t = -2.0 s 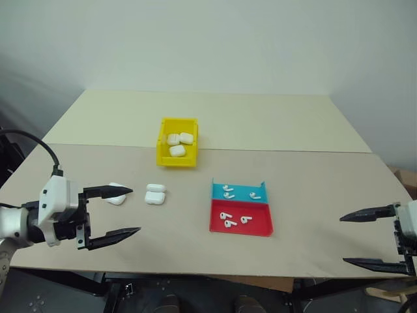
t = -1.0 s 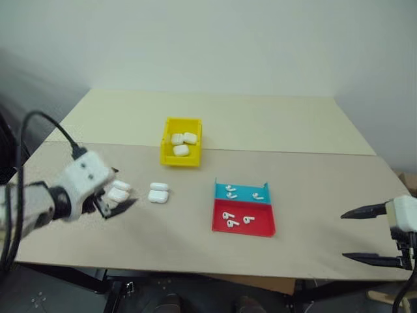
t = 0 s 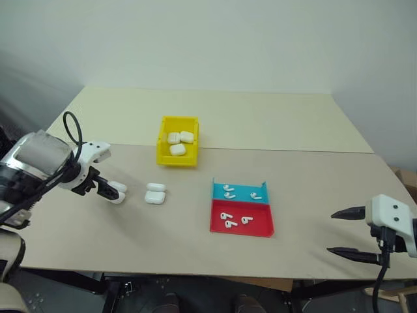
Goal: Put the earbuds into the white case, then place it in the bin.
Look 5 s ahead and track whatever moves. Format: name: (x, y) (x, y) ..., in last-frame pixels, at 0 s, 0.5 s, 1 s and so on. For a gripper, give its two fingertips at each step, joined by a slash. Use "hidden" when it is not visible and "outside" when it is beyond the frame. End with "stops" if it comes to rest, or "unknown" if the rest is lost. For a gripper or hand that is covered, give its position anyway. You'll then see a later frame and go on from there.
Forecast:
white earbud charging case: (116, 194) (116, 194) (116, 193) (117, 192) (128, 168) (188, 171) (194, 194) (184, 220) (181, 222) stops
left gripper: (102, 187)/(119, 196) (106, 189)/(125, 198) (107, 190)/(124, 199) (108, 192)/(123, 200) (121, 168)/(137, 177) (188, 166)/(197, 187) (192, 186)/(206, 213) (187, 208)/(195, 239) (184, 209)/(192, 239) stops
right gripper: (330, 217)/(326, 249) (331, 219)/(326, 251) (332, 220)/(326, 251) (334, 220)/(327, 251) (334, 216)/(327, 247) (308, 192)/(307, 230) (266, 203)/(278, 240) (248, 211)/(251, 230) (246, 213)/(249, 230) (244, 215)/(246, 229) (244, 216)/(246, 226)

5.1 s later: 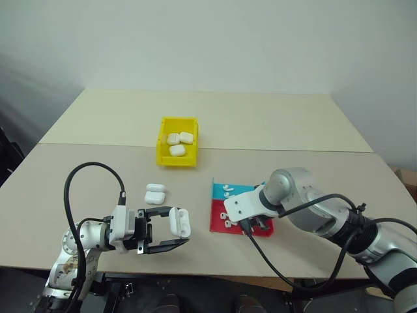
white earbud charging case: (180, 222) (180, 222) (183, 217) (195, 205) (213, 191) (232, 176) (235, 176) (234, 178) (228, 184) (213, 196) (192, 216)
white earbud: hidden hidden hidden hidden hidden (238, 147) (238, 154) (238, 160) (232, 170) (217, 186) (195, 208)
left gripper: (182, 210)/(190, 239) (182, 210)/(190, 239) (185, 205)/(193, 234) (195, 193)/(206, 223) (213, 179)/(225, 212) (231, 165)/(244, 201) (234, 165)/(248, 201) (233, 167)/(247, 203) (227, 172)/(239, 208) (212, 183)/(220, 217) (193, 204)/(199, 234)
right gripper: (244, 216)/(246, 226) (244, 217)/(245, 224) (243, 211)/(244, 217) (240, 192)/(241, 200) (237, 168)/(236, 179) (234, 143)/(232, 158) (234, 146)/(232, 161) (234, 152)/(232, 167) (238, 153)/(236, 172) (246, 149)/(244, 175) (250, 156)/(250, 178)

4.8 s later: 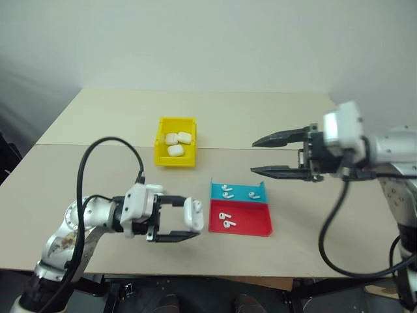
white earbud charging case: (194, 215) (190, 219) (193, 221) (194, 222) (195, 220) (196, 218) (196, 218) (196, 218) (197, 215) (210, 177) (229, 165)
white earbud: (197, 206) (192, 210) (194, 212) (195, 213) (196, 211) (197, 209) (197, 209) (197, 209) (198, 206) (211, 170) (232, 156)
white earbud: (255, 196) (255, 196) (255, 196) (255, 196) hidden hidden hidden hidden hidden (263, 107) (256, 131)
left gripper: (195, 202)/(201, 233) (190, 207)/(197, 236) (193, 210)/(201, 238) (194, 210)/(202, 238) (195, 208)/(203, 236) (195, 207)/(204, 235) (195, 207)/(204, 235) (195, 207)/(203, 235) (196, 203)/(205, 231) (208, 167)/(221, 196) (227, 154)/(241, 186)
right gripper: (251, 145)/(250, 170) (248, 173)/(250, 190) (249, 183)/(251, 196) (249, 188)/(254, 198) (250, 190)/(254, 199) (250, 191)/(253, 199) (250, 192)/(253, 198) (250, 192)/(252, 198) (250, 189)/(251, 195) (261, 102)/(257, 113) (252, 126)/(249, 136)

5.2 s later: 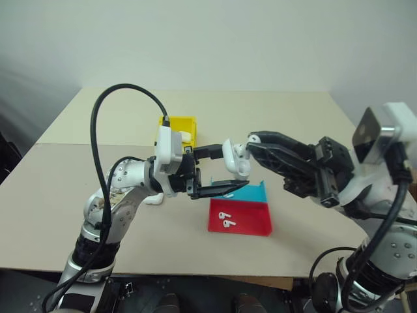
white earbud charging case: (237, 160) (237, 161) (237, 162) (237, 161) (247, 161) (250, 165) (248, 166) (232, 142) (176, 103) (172, 136) (173, 147)
white earbud: (240, 151) (240, 151) (240, 151) (241, 152) (248, 153) hidden hidden hidden hidden hidden hidden
white earbud: (253, 140) (247, 152) (244, 161) (244, 164) (252, 167) (256, 168) hidden hidden hidden hidden hidden
left gripper: (235, 149)/(250, 182) (236, 150)/(250, 183) (236, 151)/(250, 184) (237, 151)/(250, 183) (245, 150)/(255, 181) (247, 152)/(257, 182) (245, 154)/(254, 183) (228, 134)/(240, 157) (168, 107)/(187, 110) (163, 112)/(187, 112) (154, 133)/(179, 145)
right gripper: (248, 135)/(246, 145) (243, 145)/(240, 157) (242, 152)/(238, 166) (244, 144)/(239, 159) (236, 127)/(236, 131) (224, 155)/(223, 158) (233, 149)/(233, 152) (254, 116)/(253, 119) (264, 133)/(263, 136) (263, 144)/(263, 147) (286, 173)/(285, 175)

